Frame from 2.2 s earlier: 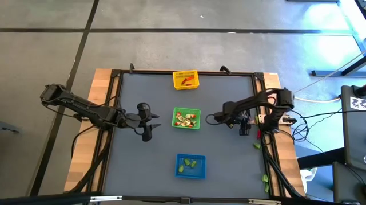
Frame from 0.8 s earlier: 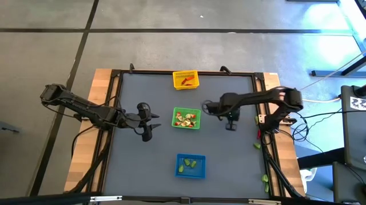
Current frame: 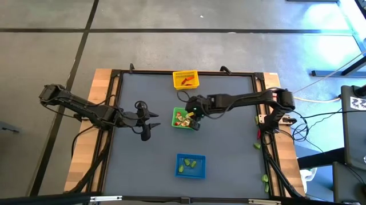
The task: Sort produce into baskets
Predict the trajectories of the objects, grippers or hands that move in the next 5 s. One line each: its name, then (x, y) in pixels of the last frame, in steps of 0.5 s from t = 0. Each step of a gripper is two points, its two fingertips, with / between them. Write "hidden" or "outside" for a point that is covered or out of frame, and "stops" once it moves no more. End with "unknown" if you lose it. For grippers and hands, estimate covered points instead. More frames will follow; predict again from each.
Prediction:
robot's right gripper: (190, 116)/(190, 114) (192, 116)/(194, 108) (222, 115)/(225, 104) (241, 116)/(243, 104) (248, 119)/(249, 107) (253, 123)/(254, 111) (255, 124)/(255, 112) (256, 126)/(255, 115) (256, 127)/(256, 115) (256, 130)/(258, 118) (253, 148)/(256, 135)

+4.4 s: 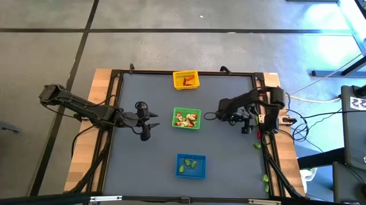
green toy gourd: (257, 145) (257, 145) (257, 145) (257, 145) hidden hidden hidden hidden (190, 162) stops
robot's left gripper: (158, 117)/(160, 124) (158, 117)/(160, 124) (158, 117)/(160, 124) (158, 117)/(160, 124) (158, 117)/(160, 124) (159, 118)/(160, 125) (161, 131)/(161, 138) (164, 138)/(163, 145) stops
robot's right gripper: (257, 128)/(258, 116) (253, 145)/(256, 133) (257, 150)/(259, 140) (258, 148)/(259, 144) (240, 148)/(240, 146) (201, 150)/(201, 149) (191, 158)/(191, 157) (188, 162)/(188, 160) (191, 166)/(192, 159) (202, 169)/(203, 158) (222, 170)/(224, 160)

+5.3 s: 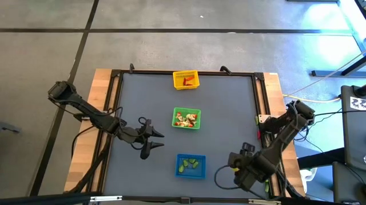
green toy gourd: (265, 178) hidden hidden hidden hidden hidden hidden (208, 166) (202, 162) (196, 159) (188, 169)
robot's right gripper: (236, 169)/(239, 159) (250, 175)/(253, 165) (263, 181)/(264, 170) (266, 183)/(267, 173) (264, 181)/(265, 174) (265, 179)/(265, 179) (250, 181)/(250, 181) (210, 167)/(210, 167) (197, 154)/(197, 154) (195, 151)/(195, 150) (195, 166)/(195, 160)

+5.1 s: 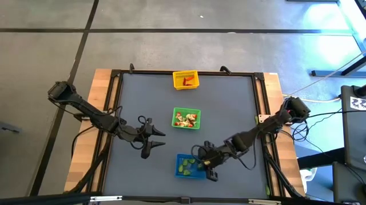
robot's right gripper: (198, 170)/(198, 164) (226, 186)/(226, 180) (250, 160)/(252, 154) (247, 167)/(249, 157) (257, 194)/(258, 183) (266, 196)/(266, 186) (268, 195)/(268, 187) (268, 189)/(268, 188) (264, 183)/(264, 183) (242, 174)/(242, 174) (203, 165)/(203, 165)

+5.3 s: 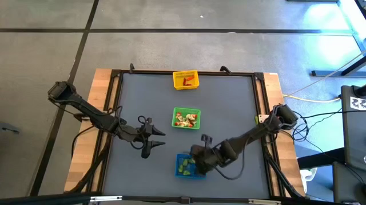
robot's left gripper: (165, 136)/(165, 143) (166, 132)/(166, 139) (168, 120)/(170, 127) (168, 112)/(171, 118) stops
robot's right gripper: (193, 155)/(193, 155) (187, 117)/(187, 116) (188, 81)/(188, 81) (188, 77)/(189, 76) (199, 80)/(203, 76) (225, 105)/(228, 100) (243, 121)/(245, 114) (253, 130)/(256, 120) (255, 130)/(255, 119) (257, 125)/(259, 115) (256, 123)/(258, 118)

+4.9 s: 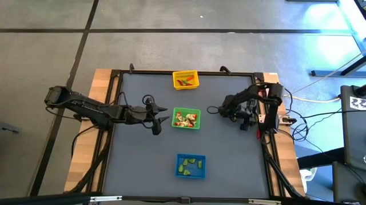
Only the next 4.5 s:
green chili pepper: hidden hidden (253, 123) (253, 123) (253, 123) (253, 122) (245, 120) hidden hidden hidden
robot's left gripper: (167, 110)/(170, 117) (167, 110)/(170, 117) (167, 110)/(170, 117) (167, 110)/(170, 117) (167, 110)/(170, 117) (167, 110)/(170, 117) (168, 110)/(170, 117) (162, 109)/(163, 117) (152, 107)/(154, 114) (152, 106)/(154, 114)
robot's right gripper: (257, 123)/(259, 117) (257, 121)/(257, 121) (247, 122)/(247, 122) (246, 122)/(247, 120) (250, 128)/(253, 121) (254, 126)/(255, 124) (245, 123)/(245, 122) (225, 113)/(225, 113) (197, 98)/(197, 98) (189, 79)/(189, 79)

